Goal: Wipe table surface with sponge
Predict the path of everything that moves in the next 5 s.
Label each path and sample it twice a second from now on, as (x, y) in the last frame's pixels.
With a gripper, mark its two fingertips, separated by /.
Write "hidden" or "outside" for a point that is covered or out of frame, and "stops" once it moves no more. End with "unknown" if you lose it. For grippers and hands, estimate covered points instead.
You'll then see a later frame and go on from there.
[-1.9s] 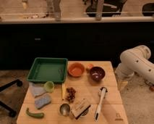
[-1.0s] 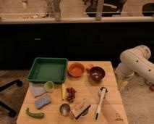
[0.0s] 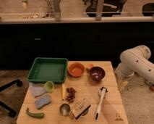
robot's right gripper: (119, 90)/(115, 73) (117, 92)/(111, 74) (113, 94)/(105, 75) (104, 92)/(95, 75) (96, 94)/(86, 77) (91, 97)/(80, 81) (91, 97)/(80, 81) (89, 98)/(77, 83) (80, 101)/(66, 87) (70, 104)/(56, 92) (63, 107)/(49, 96)

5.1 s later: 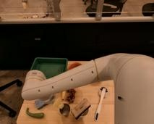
robot's right gripper: (62, 107)/(48, 97) (62, 108)/(47, 97) (65, 111)/(51, 100) (56, 114)/(42, 102) (46, 114)/(33, 103) (41, 111)/(30, 99) (39, 110)/(31, 97) (40, 110)/(31, 97) (43, 112)/(35, 98) (42, 111)/(35, 96) (43, 110)/(36, 96)

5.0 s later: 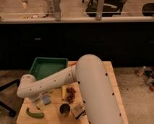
blue sponge: (43, 102) (43, 102) (44, 103) (44, 105) (45, 105) (46, 103) (43, 101) (44, 105) (48, 100) (44, 102) (48, 102)
robot's right gripper: (43, 110)/(36, 96) (44, 110)/(38, 97) (45, 110)/(40, 99) (43, 106)/(42, 104) (44, 105)/(44, 104) (45, 103)/(44, 103) (41, 102)/(41, 101) (44, 106)/(43, 105) (48, 100)/(48, 99) (42, 103)/(41, 102) (47, 103)/(46, 102)

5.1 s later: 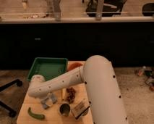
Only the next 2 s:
blue sponge: (49, 102) (50, 101) (49, 103) (45, 109) (44, 109)
robot's right gripper: (48, 102)/(48, 102) (49, 102)/(48, 102) (50, 102)/(49, 102) (45, 109)/(44, 108) (44, 109)/(43, 108)

